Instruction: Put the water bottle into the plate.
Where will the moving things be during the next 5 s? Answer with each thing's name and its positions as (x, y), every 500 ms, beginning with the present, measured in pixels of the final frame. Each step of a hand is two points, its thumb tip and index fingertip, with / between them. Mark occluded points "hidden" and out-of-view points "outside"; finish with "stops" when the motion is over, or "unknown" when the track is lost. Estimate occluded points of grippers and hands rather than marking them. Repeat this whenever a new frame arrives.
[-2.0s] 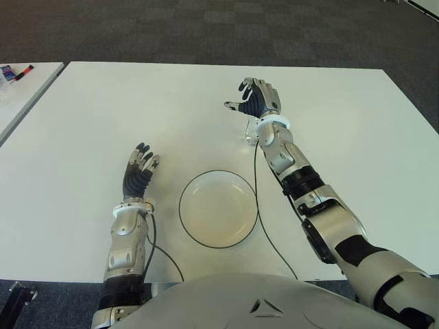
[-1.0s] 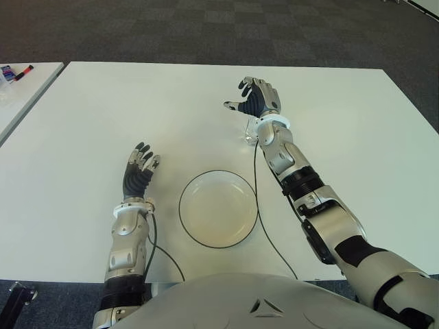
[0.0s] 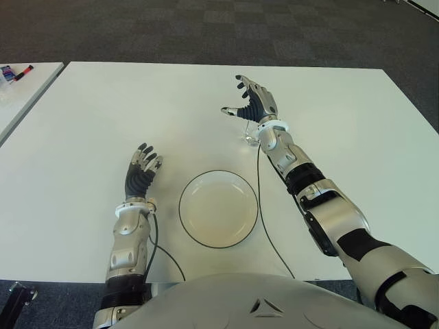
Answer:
right robot hand: (222, 110)/(237, 77) (224, 108)/(240, 75) (226, 107)/(242, 73) (227, 105)/(245, 71) (229, 103)/(248, 70) (231, 101)/(251, 68) (233, 97)/(256, 64) (240, 92)/(267, 67) (243, 94)/(270, 70) stops

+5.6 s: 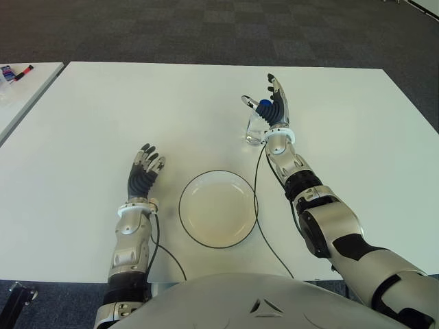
right robot hand: (243, 97)/(269, 75) (242, 104)/(267, 84) (242, 107)/(266, 89) (242, 111)/(266, 93) (242, 111)/(265, 95) (242, 112)/(265, 95) (243, 112)/(265, 96) (243, 115)/(265, 99) (244, 118)/(264, 102) stops

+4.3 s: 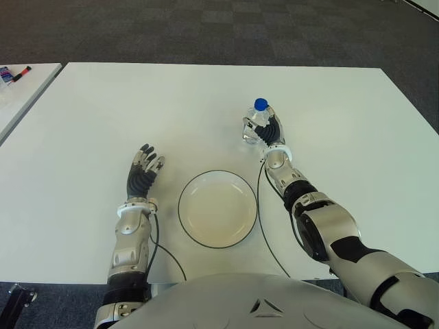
right robot hand: (244, 119)/(263, 104) (244, 120)/(263, 105) (245, 120)/(263, 105) (245, 120)/(262, 107) (245, 120)/(260, 111) (245, 121)/(258, 114) (246, 123)/(258, 116) (247, 123)/(259, 117) (248, 123)/(259, 117) (247, 120)/(259, 113) (247, 118)/(258, 108)

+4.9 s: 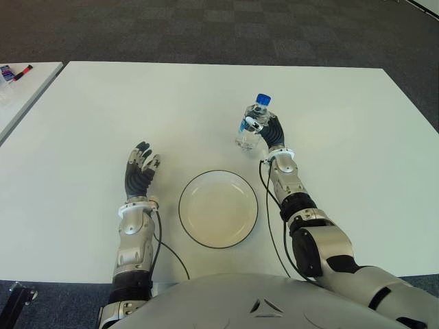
clear water bottle with blue cap: (253, 123) (255, 116) (259, 114) (255, 121) (251, 132) (246, 145) (244, 153) (242, 162) (239, 169) (236, 175) (233, 181)
left robot hand: (158, 156)/(144, 143) (162, 156)/(147, 143) (161, 157)/(149, 144) (163, 156)/(150, 144) (164, 156)/(151, 144) (165, 156)/(152, 143) (166, 156)/(154, 143) (168, 155)/(156, 143) stops
right robot hand: (246, 119)/(258, 110) (248, 114)/(260, 101) (252, 111)/(265, 99) (248, 122)/(262, 103) (243, 135)/(257, 113) (238, 149)/(250, 125) (235, 157)/(247, 134) (233, 165)/(244, 142) (229, 171)/(240, 149) (226, 177)/(236, 154) (222, 183)/(232, 160)

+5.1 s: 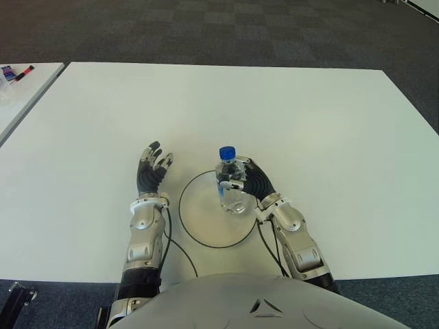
clear water bottle with blue cap: (232, 182) (226, 186) (218, 191) (218, 190) (217, 189) (217, 188) (218, 185) (220, 182) stops
right robot hand: (221, 184)/(231, 160) (214, 189)/(224, 164) (206, 195)/(215, 168) (205, 195)/(215, 167) (204, 194)/(214, 167) (204, 192)/(214, 166) (206, 189)/(216, 163) (208, 186)/(218, 161) stops

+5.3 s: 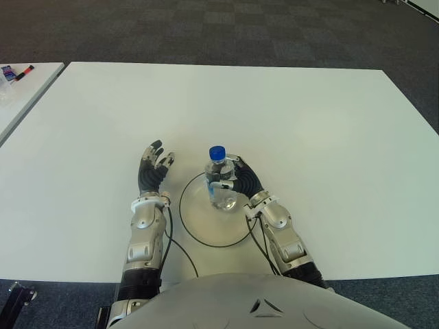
clear water bottle with blue cap: (221, 180) (226, 186) (232, 192) (233, 195) (233, 202) (227, 204) (221, 206) (219, 205) (219, 202) (219, 204) (218, 206)
right robot hand: (211, 184)/(220, 158) (218, 187)/(215, 156) (226, 189)/(209, 155) (228, 187)/(209, 157) (224, 181)/(209, 152) (225, 181)/(210, 150) (225, 181)/(211, 148) (225, 181)/(212, 146) (225, 181)/(213, 145) (229, 173)/(221, 137) (234, 164)/(228, 129)

